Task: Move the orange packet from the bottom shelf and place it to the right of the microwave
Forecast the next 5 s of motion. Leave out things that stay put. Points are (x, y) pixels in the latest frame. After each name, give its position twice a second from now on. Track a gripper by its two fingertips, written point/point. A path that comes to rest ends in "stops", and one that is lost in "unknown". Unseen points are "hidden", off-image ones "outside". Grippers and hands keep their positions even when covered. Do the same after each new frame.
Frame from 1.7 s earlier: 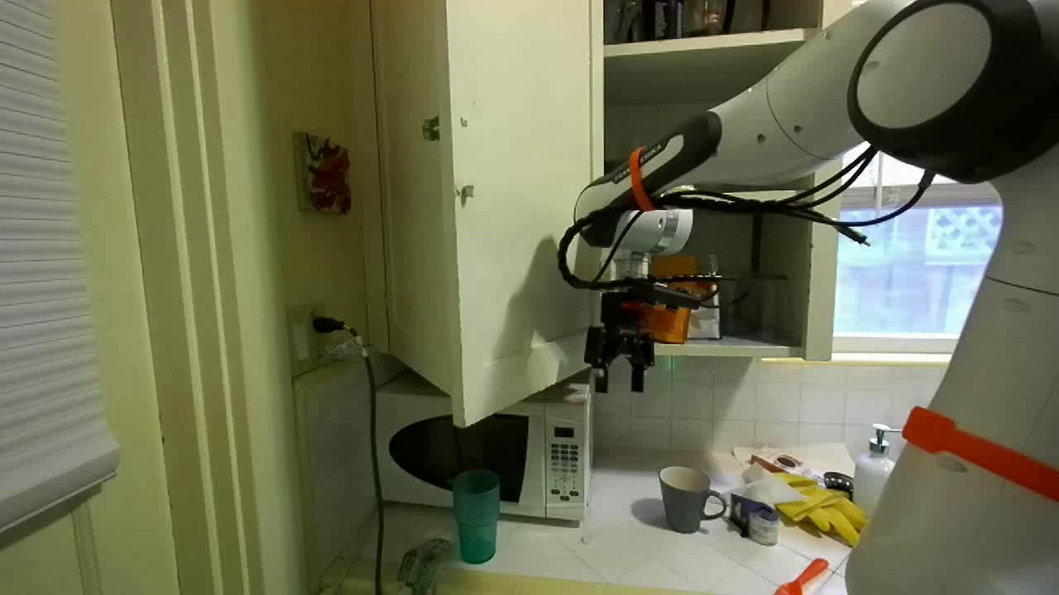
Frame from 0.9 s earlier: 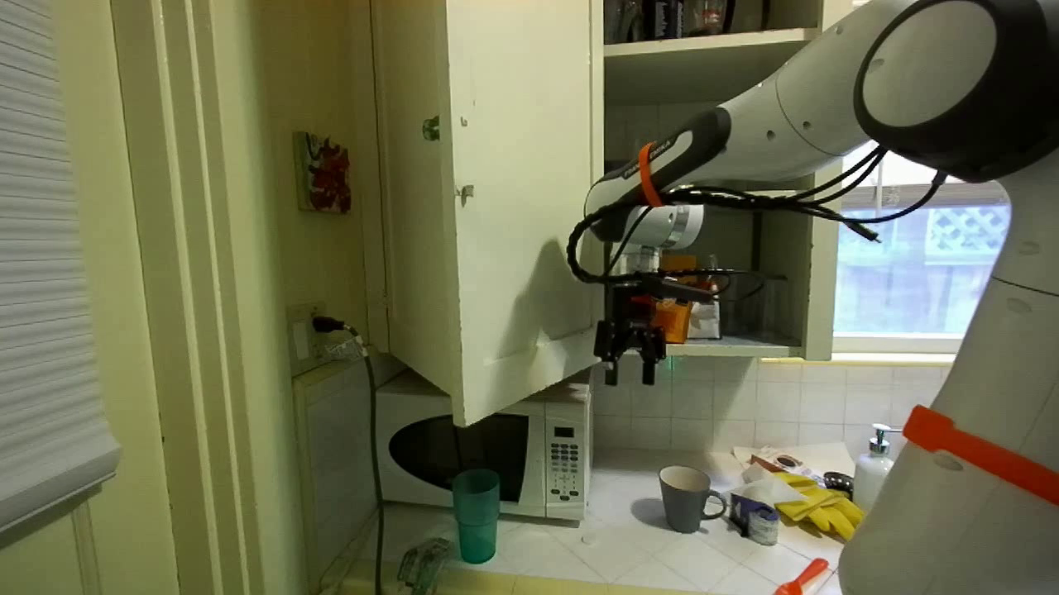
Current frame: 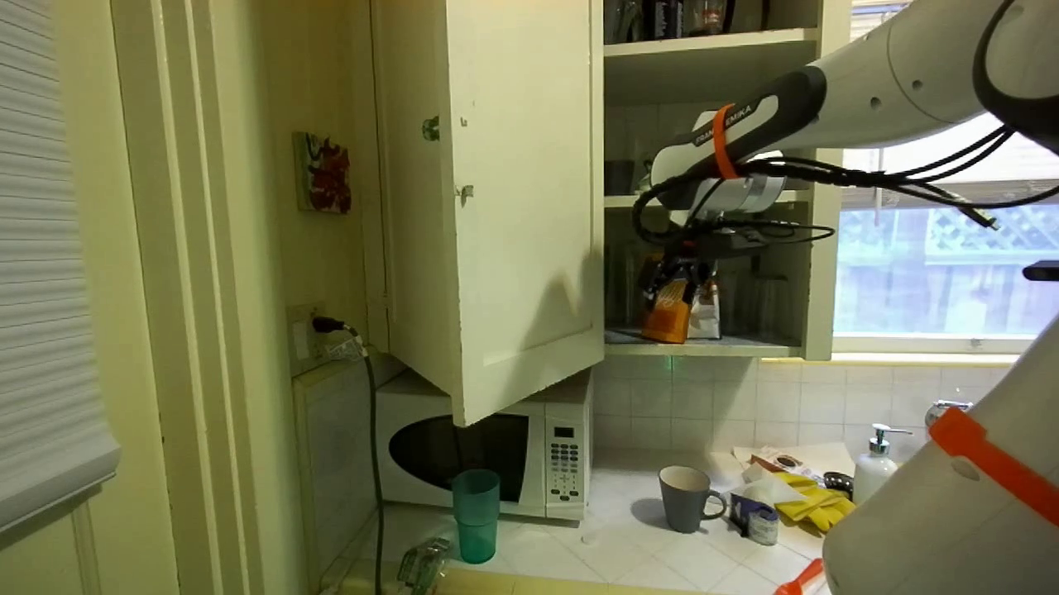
orange packet: (668, 299) (668, 299) (668, 299) (668, 299) (668, 299) (659, 296) (656, 299) (654, 309) (652, 320) (650, 331) (654, 359)
gripper: (686, 303)/(652, 310) (699, 292)/(662, 301) (704, 288)/(666, 298) (705, 285)/(666, 294) (699, 284)/(661, 293) (678, 291)/(658, 295) (658, 294)/(658, 294) (665, 291)/(665, 291) (672, 292)/(672, 292) (656, 326)/(656, 326) (658, 359)/(657, 359)

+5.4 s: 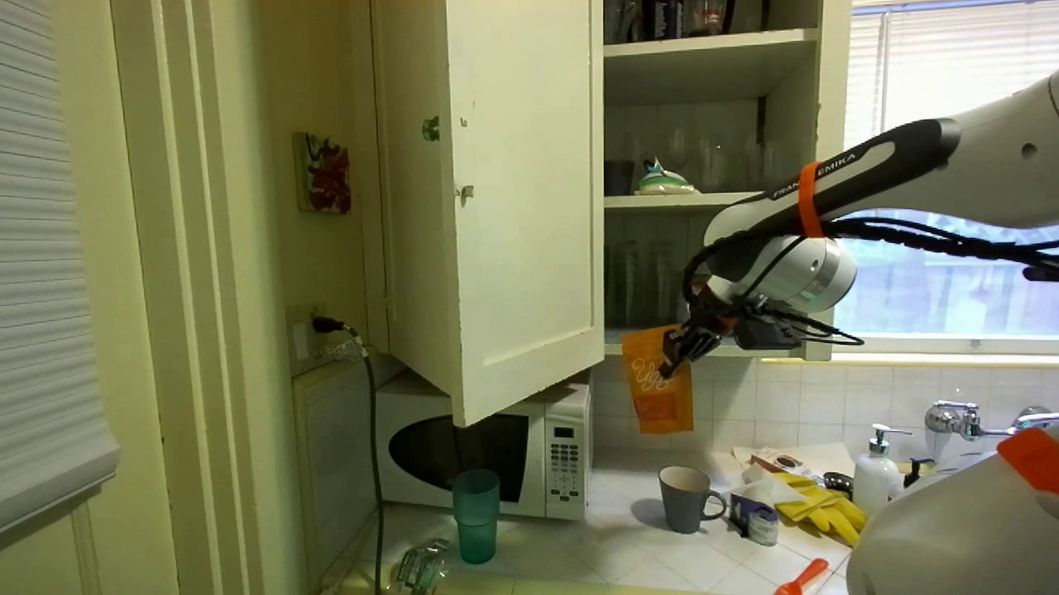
orange packet: (659, 380) (652, 397) (642, 404) (637, 409) (637, 421) (635, 435) (633, 447) (636, 455) (642, 467) (649, 481) (654, 491)
gripper: (664, 375)/(664, 375) (660, 389)/(659, 390) (644, 404)/(643, 404) (640, 402)/(640, 402) (639, 418)/(639, 418) (638, 429)/(637, 429) (634, 440)/(633, 440) (636, 448)/(636, 448) (644, 457)/(644, 457) (652, 471)/(647, 470) (665, 471)/(634, 469)

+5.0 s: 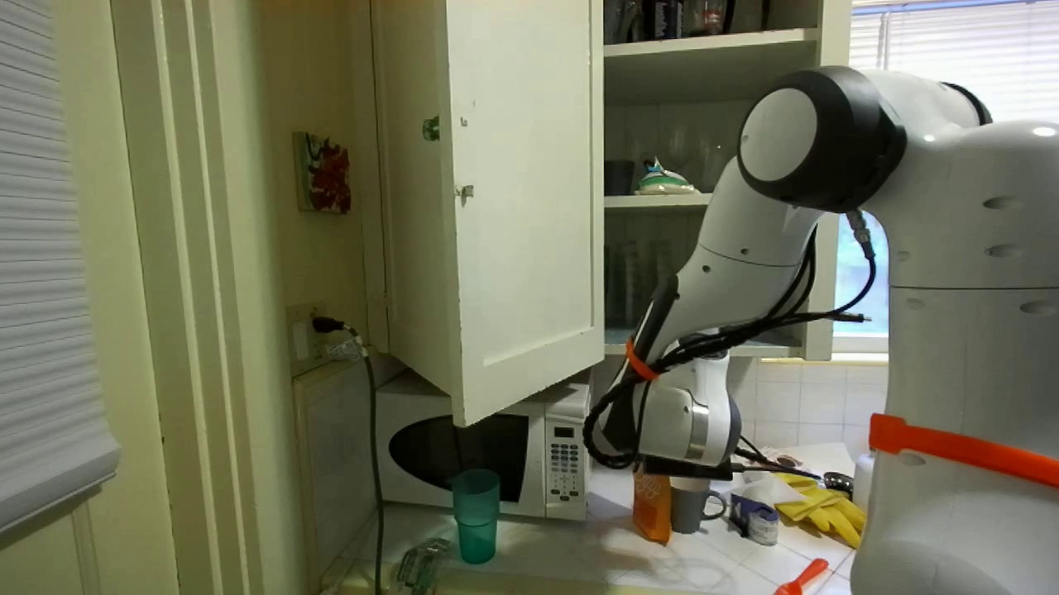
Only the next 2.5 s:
gripper: (665, 471)/(634, 469) (672, 459)/(629, 455) (688, 462)/(644, 458) (696, 450)/(653, 446) (691, 412)/(647, 408) (687, 389)/(642, 385)

